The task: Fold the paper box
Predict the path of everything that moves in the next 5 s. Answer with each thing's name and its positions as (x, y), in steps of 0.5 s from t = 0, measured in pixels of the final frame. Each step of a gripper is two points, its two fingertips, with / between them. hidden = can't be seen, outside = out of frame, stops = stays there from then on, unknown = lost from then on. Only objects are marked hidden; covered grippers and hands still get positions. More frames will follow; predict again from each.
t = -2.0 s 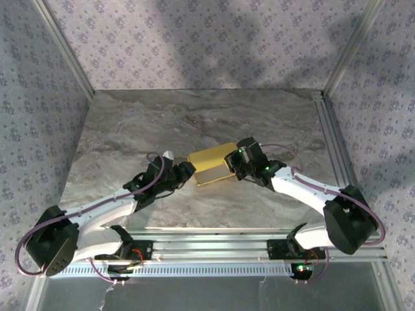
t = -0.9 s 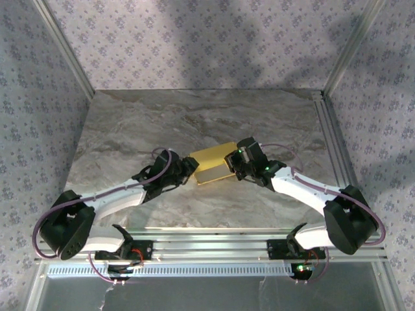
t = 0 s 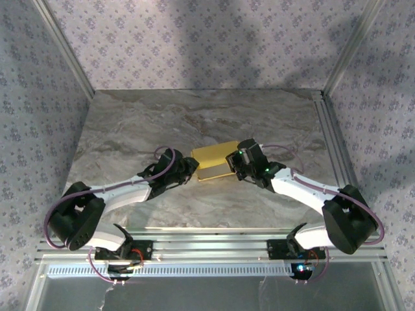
robot's left gripper: (196, 167)/(198, 164) (197, 164)/(198, 164) (191, 165)/(195, 158) (184, 167)/(190, 161) (192, 178)/(197, 174) (198, 174)/(199, 174) (193, 170)/(193, 170) (191, 164)/(191, 164) (193, 162)/(193, 162) stops
robot's right gripper: (227, 160)/(227, 160) (227, 161)/(227, 161) (226, 163)/(226, 163) (228, 169)/(228, 169) (231, 177)/(231, 177) (233, 178)/(233, 178) (247, 161)/(254, 169) (250, 161)/(257, 165) (235, 144)/(245, 150) (234, 148)/(241, 151) (236, 151)/(239, 152)

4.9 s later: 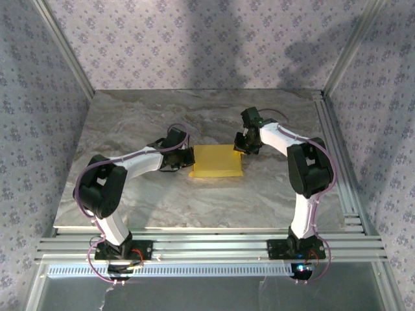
robot's right gripper: (237, 151)/(239, 152) (235, 152)/(237, 152) (235, 151)/(237, 152) (235, 151)/(244, 153) (237, 174)/(245, 176) (238, 174)/(246, 175) (235, 172)/(243, 173) (235, 172)/(241, 173) (235, 174)/(240, 175) stops

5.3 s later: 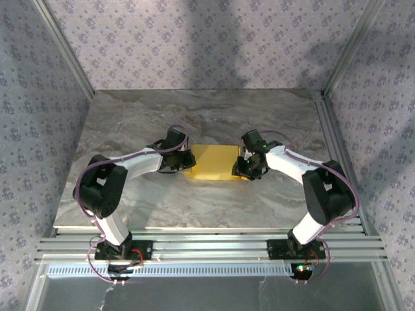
robot's right gripper: (234, 175)/(240, 177) (234, 176)/(239, 178) (235, 176)/(239, 178) (236, 176)/(239, 177) (237, 175)/(240, 175) (238, 174)/(240, 174) (238, 173)/(241, 173) (238, 172)/(240, 171) (238, 173)/(241, 173) stops

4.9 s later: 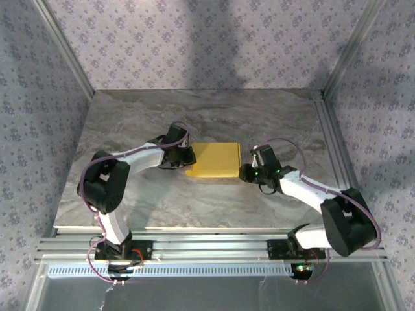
robot's left gripper: (191, 162)/(193, 161) (191, 162)/(193, 161) (191, 162)/(193, 161) (190, 162)/(192, 161) (190, 161)/(192, 161) (190, 161)/(192, 160) (190, 160)/(192, 159) (189, 160)/(191, 159) (186, 160)/(191, 158) (181, 165)/(188, 164) (186, 171)/(193, 170)
robot's right gripper: (241, 173)/(245, 174) (240, 175)/(243, 175) (238, 171)/(242, 172) (237, 172)/(240, 173) (236, 169)/(239, 170) (238, 169)/(239, 170) (238, 169)/(239, 169) (238, 167)/(239, 167) (238, 166)/(239, 166) (240, 168)/(241, 168) (241, 165)/(242, 165)

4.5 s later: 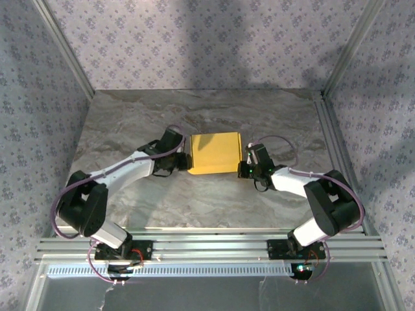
robot's left gripper: (181, 164)/(188, 163) (186, 171)/(193, 170) (191, 164)/(197, 164) (190, 167)/(197, 166) (190, 169)/(197, 169) (192, 169)/(198, 168) (194, 169)/(198, 169) (194, 169)/(197, 169) (192, 167)/(194, 167) (189, 165)/(192, 164) (184, 160)/(192, 159)
robot's right gripper: (240, 168)/(241, 168) (241, 165)/(242, 165) (240, 165)/(241, 165) (241, 165)/(242, 165) (241, 165)/(242, 165) (241, 164)/(242, 165) (241, 165)/(242, 165) (241, 163)/(242, 163) (240, 162)/(241, 163) (238, 158)/(242, 159) (238, 149)/(245, 151)

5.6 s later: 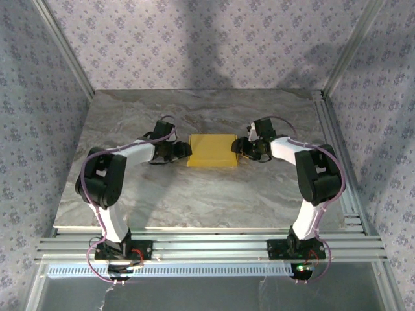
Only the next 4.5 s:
yellow paper box: (213, 150) (213, 150) (213, 150) (213, 151) (213, 156) (213, 161) (213, 162) (213, 160) (217, 153) (217, 153)
robot's left gripper: (183, 156)/(190, 153) (185, 153)/(189, 151) (187, 149)/(190, 148) (190, 147)/(190, 147) (190, 154)/(190, 154) (188, 158)/(188, 158) (189, 158)/(189, 158) (187, 156)/(190, 155) (171, 149)/(180, 139) (185, 153)/(189, 139)
robot's right gripper: (232, 150)/(241, 154) (232, 150)/(240, 154) (232, 150)/(240, 154) (232, 149)/(240, 153) (241, 147)/(250, 155) (246, 155)/(252, 168) (233, 157)/(237, 173) (233, 159)/(234, 167) (238, 154)/(238, 161) (238, 153)/(239, 160)

